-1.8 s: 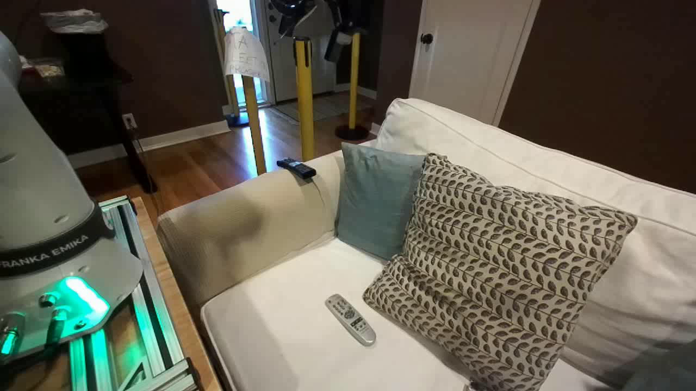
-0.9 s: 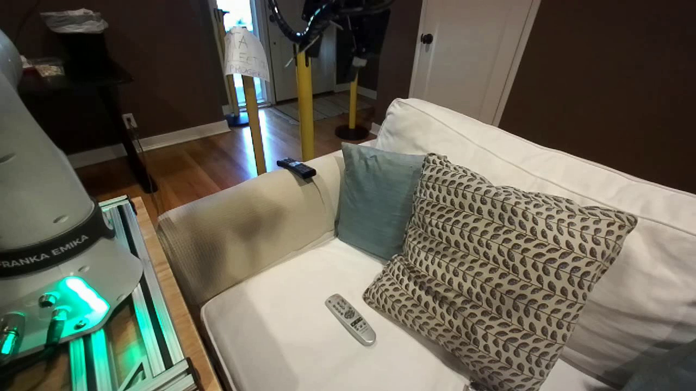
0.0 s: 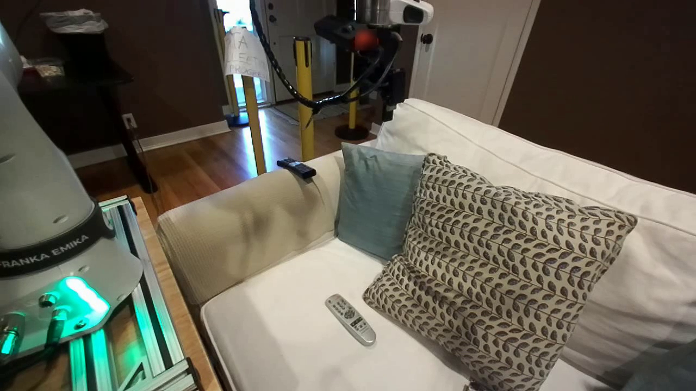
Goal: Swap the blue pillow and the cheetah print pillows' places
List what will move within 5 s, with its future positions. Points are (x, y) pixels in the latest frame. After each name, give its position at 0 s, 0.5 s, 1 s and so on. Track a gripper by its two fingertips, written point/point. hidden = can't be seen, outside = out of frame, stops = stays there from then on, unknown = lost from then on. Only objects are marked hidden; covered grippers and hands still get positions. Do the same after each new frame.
blue pillow: (380, 200) (380, 200) (380, 200) (380, 200) (380, 200) (380, 200) (380, 199) (381, 199) (376, 184) (361, 171) (338, 178)
gripper: (388, 120)/(365, 105) (401, 126)/(383, 111) (400, 140)/(389, 121) (395, 154)/(386, 134) (400, 165)/(392, 146) (402, 175)/(395, 159) (399, 171)/(396, 165) (388, 159)/(388, 159) (381, 142)/(381, 142) (367, 125)/(366, 125) (348, 124)/(348, 124)

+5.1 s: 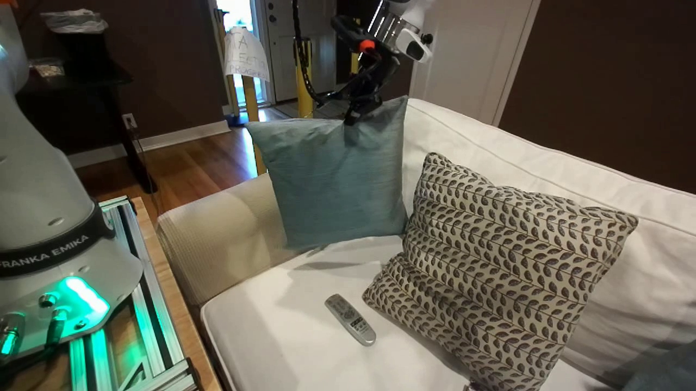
blue pillow: (335, 179) (340, 188) (346, 198) (367, 232) (387, 267) (371, 294) (420, 318) (434, 321) (441, 321) stops
gripper: (348, 125)/(348, 124) (342, 114)/(342, 113) (345, 108)/(345, 107) (363, 139)/(363, 138) (375, 177)/(375, 176) (371, 221)/(372, 220) (412, 249)/(412, 248) (436, 264)/(436, 264) (496, 238)/(487, 223) (511, 196)/(503, 168) (480, 194)/(480, 166)

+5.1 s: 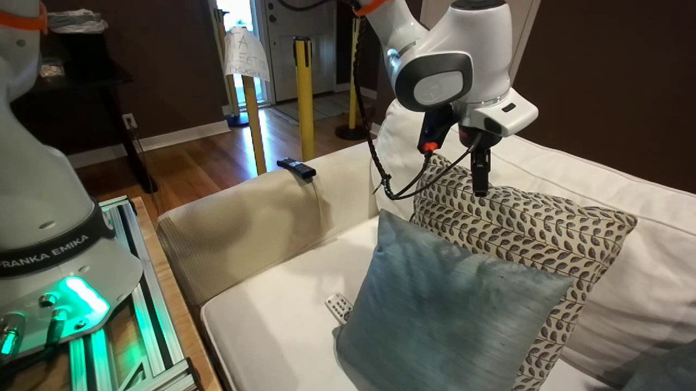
blue pillow: (444, 321) (444, 321) (444, 321) (444, 321) (444, 321) (444, 321) (444, 321) (444, 321) (443, 321) (437, 319) (430, 314)
cheetah print pillow: (495, 274) (495, 274) (493, 272) (494, 273) (494, 273) (494, 273) (493, 273) (492, 273) (490, 265) (473, 237) (439, 200)
gripper: (481, 195)/(481, 167) (482, 203)/(480, 177) (461, 184)/(461, 172) (450, 166)/(450, 164) (478, 185)/(472, 171) (485, 200)/(473, 180) (480, 211)/(472, 196) (474, 203)/(473, 199) (473, 184)/(472, 183) (450, 162)/(450, 160) (421, 128)/(421, 127)

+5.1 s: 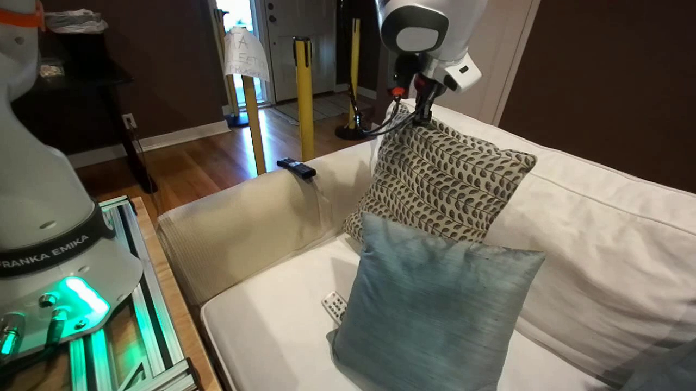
cheetah print pillow: (434, 194) (414, 183) (412, 195) stops
gripper: (417, 125)/(417, 123) (397, 112)/(396, 110) (401, 101)/(398, 87) (434, 115)/(423, 95) (450, 157)/(436, 142) (435, 202)/(425, 182) (431, 235)/(425, 212) (421, 249)/(418, 225) (413, 258)/(411, 235) (411, 256)/(411, 247) (414, 251)/(414, 249)

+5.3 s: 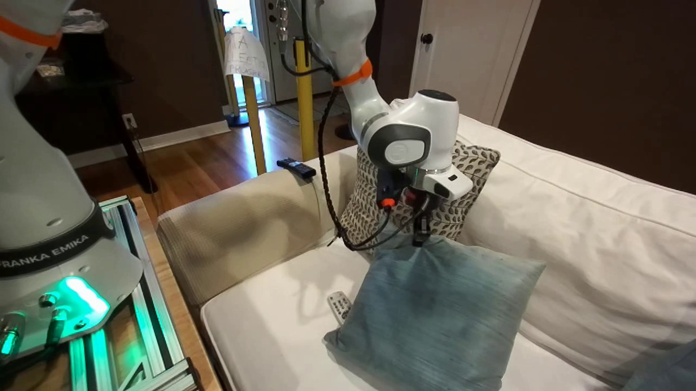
blue pillow: (433, 313) (468, 299) (495, 284) (508, 268) (507, 291) (506, 312) (501, 308) stops
gripper: (417, 245)/(417, 244) (445, 227)/(445, 225) (476, 215)/(476, 214) (495, 209)/(494, 207) (514, 217)/(514, 216) (524, 219)/(523, 211) (528, 209)/(524, 189) (510, 160)/(500, 138) (457, 108)/(440, 86) (416, 104)/(396, 82) (419, 90)/(396, 78)

